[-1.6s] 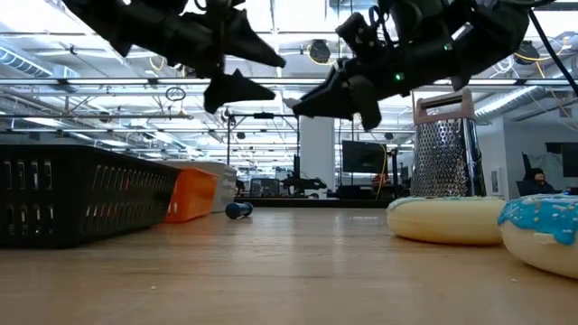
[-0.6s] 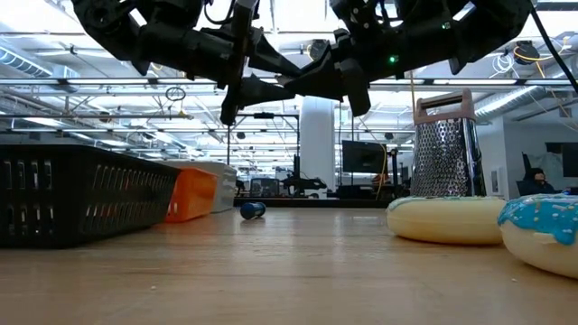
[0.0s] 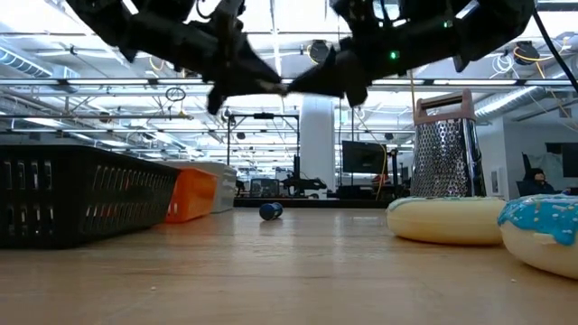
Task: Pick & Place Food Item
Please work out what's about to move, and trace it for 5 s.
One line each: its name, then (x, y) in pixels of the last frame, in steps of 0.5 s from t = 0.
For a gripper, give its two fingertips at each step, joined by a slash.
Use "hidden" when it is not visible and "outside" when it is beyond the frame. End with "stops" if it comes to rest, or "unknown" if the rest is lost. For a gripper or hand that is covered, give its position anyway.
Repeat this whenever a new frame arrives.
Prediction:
blue-capped marker: (271, 211) (285, 212) (299, 212) (316, 212) (324, 213) (326, 212) (310, 168) (284, 101) (277, 89) (274, 85) (267, 78)
robot's left gripper: (281, 86)/(284, 78) (183, 133)/(185, 129) (155, 186)/(158, 183) (159, 185)/(166, 177) (170, 183)/(181, 163) (181, 177)/(192, 156) (205, 159)/(216, 133) (251, 99)/(257, 63) (280, 100)/(283, 70) (287, 86)/(282, 66) (285, 81)/(284, 73)
robot's right gripper: (297, 87)/(299, 84) (297, 96)/(300, 95) (302, 114)/(305, 114) (321, 149)/(329, 154) (327, 204)/(340, 206) (340, 217)/(349, 216) (336, 192)/(338, 191) (297, 98)/(298, 97) (297, 99)/(298, 98) (293, 89)/(292, 89) (293, 87)/(292, 88)

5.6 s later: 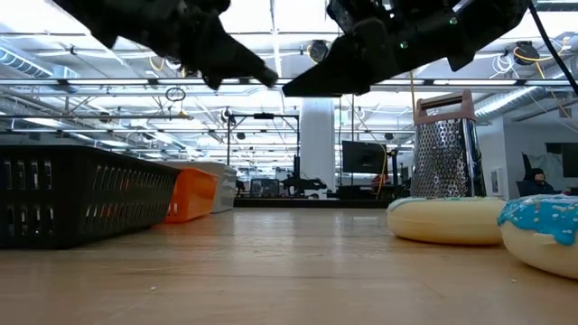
blue-capped marker: (257, 70) (185, 130) hidden hidden hidden hidden hidden hidden hidden hidden hidden
chocolate frosted donut: hidden hidden hidden hidden hidden (435, 205) (377, 144) (324, 94) (323, 102) (319, 94) (300, 87)
robot's left gripper: (267, 71)/(265, 66) (176, 153)/(175, 150) (167, 170)/(165, 165) (184, 158)/(185, 145) (204, 134)/(204, 113) (210, 127)/(211, 105) (233, 95)/(236, 69) (270, 82)/(275, 52) (317, 83)/(324, 54) (312, 97)/(325, 77) (304, 81)/(306, 74)
robot's right gripper: (293, 88)/(293, 90) (294, 91)/(294, 93) (294, 93)/(294, 95) (308, 105)/(306, 107) (433, 172)/(435, 175) (452, 203)/(454, 211) (363, 124)/(362, 127) (332, 88)/(333, 89) (333, 93)/(333, 94) (332, 85)/(332, 85) (332, 80)/(332, 83)

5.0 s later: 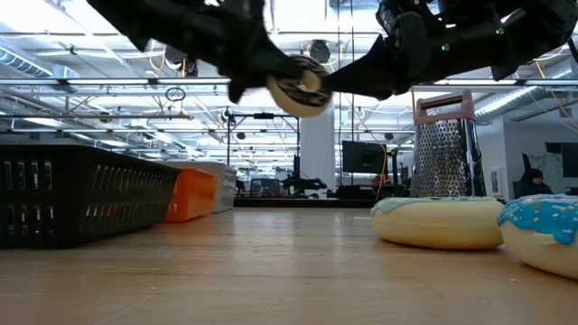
chocolate frosted donut: (300, 87) (161, 104) (106, 136) (78, 165) (70, 169) stops
black plastic basket: (72, 195) (72, 195) (68, 195) (63, 195) (58, 195) (53, 195) stops
robot's left gripper: (304, 81)/(306, 74) (172, 84)/(172, 82) (102, 145)/(102, 143) (90, 174)/(90, 168) (84, 183)/(81, 162) (85, 188)/(82, 165) (89, 184)/(84, 158) (96, 171)/(89, 143) (99, 147)/(93, 122) (142, 28)/outside (176, 10)/outside
robot's right gripper: (332, 80)/(332, 83) (332, 77)/(332, 83) (332, 74)/(333, 81) (332, 74)/(333, 82) (332, 74)/(333, 82) (332, 75)/(333, 82) (332, 75)/(333, 82) (332, 75)/(333, 82) (333, 76)/(333, 83) (359, 81)/(357, 87) (448, 164)/(440, 174)

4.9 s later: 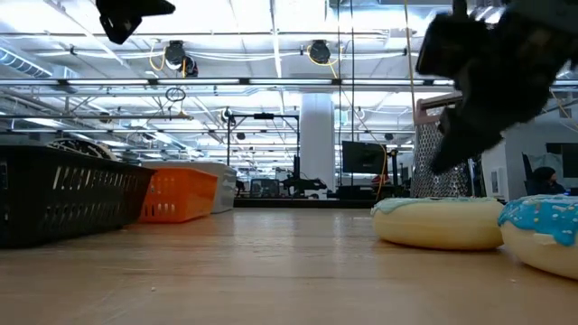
mint frosted donut: (440, 223) (438, 219) (406, 190) (327, 114) (280, 58) (280, 55) (231, 39) (54, 88) (60, 152) (74, 157) (70, 158)
robot's left gripper: (173, 4)/outside (185, 43)/(179, 15) (190, 69)/(186, 44) (224, 28)/outside (255, 39)/(260, 8) (265, 56)/(271, 28) (227, 21)/(227, 19) (69, 59)/(68, 56) (66, 137)/(65, 136) (84, 148)/(83, 138) (73, 156)/(67, 129)
robot's right gripper: (443, 150)/(436, 161) (446, 187)/(436, 208) (431, 195)/(426, 207) (325, 78)/(324, 79) (302, 47)/(302, 47) (302, 41)/(302, 41) (305, 43)/(307, 47) (312, 43)/(314, 49) (312, 43)/(314, 49) (312, 45)/(314, 50) (313, 49)/(314, 55)

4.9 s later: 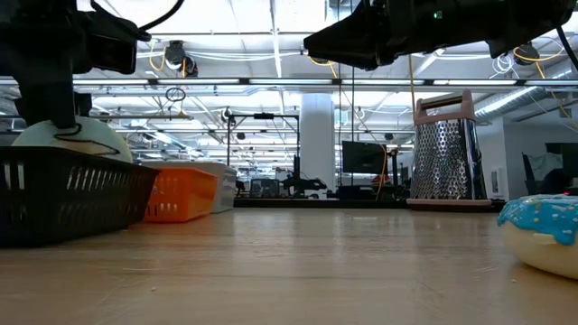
blue frosted donut: (567, 236) (567, 236) (567, 236) (567, 236) (567, 236) (562, 217) (328, 108) (267, 56) (261, 46) (248, 40) (195, 58)
robot's left gripper: (76, 155)/(70, 130) (88, 136)/(87, 115) (137, 89)/(136, 61) (138, 91)/(137, 64) (144, 92)/(144, 67) (152, 93)/(155, 69) (211, 46)/(216, 16) (251, 47)/(254, 19) (255, 50)/outside (254, 65)/(259, 28) (186, 24)/(183, 6)
robot's right gripper: (312, 45)/(314, 51) (330, 54)/(327, 61) (477, 131)/(450, 151) outside/(539, 190) outside/(574, 245) (562, 174)/(540, 190) (316, 89)/(314, 92) (287, 43)/(287, 44) (283, 44)/(283, 45) (283, 29)/(283, 31) (286, 8)/(283, 28)

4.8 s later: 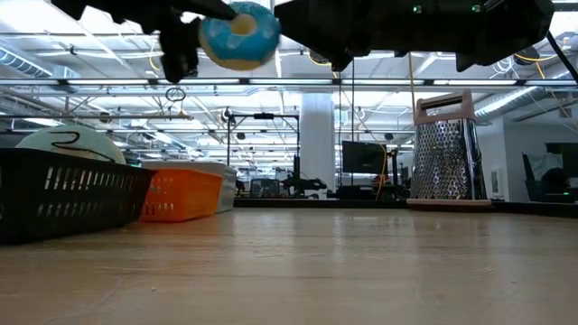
blue frosted donut: (239, 36) (127, 90) (34, 136) (15, 154) (9, 158) stops
robot's left gripper: (239, 39)/(238, 16) (56, 38)/(52, 26) (47, 135)/(44, 129) (36, 156)/(22, 128) (109, 93)/(97, 24) outside (129, 59)/(91, 23) (133, 71)/(96, 43) (136, 95)/(106, 71) (140, 96)/(112, 73) (140, 96)/(112, 73)
robot's right gripper: (284, 19)/(284, 29) (286, 9)/(283, 31) (286, 10)/(283, 31) (286, 16)/(283, 36) (286, 17)/(283, 37) outside/(349, 9) (424, 27)/(414, 44) (442, 64)/(434, 76) (437, 89)/(433, 95) (436, 96)/(433, 103) (436, 96)/(433, 103)

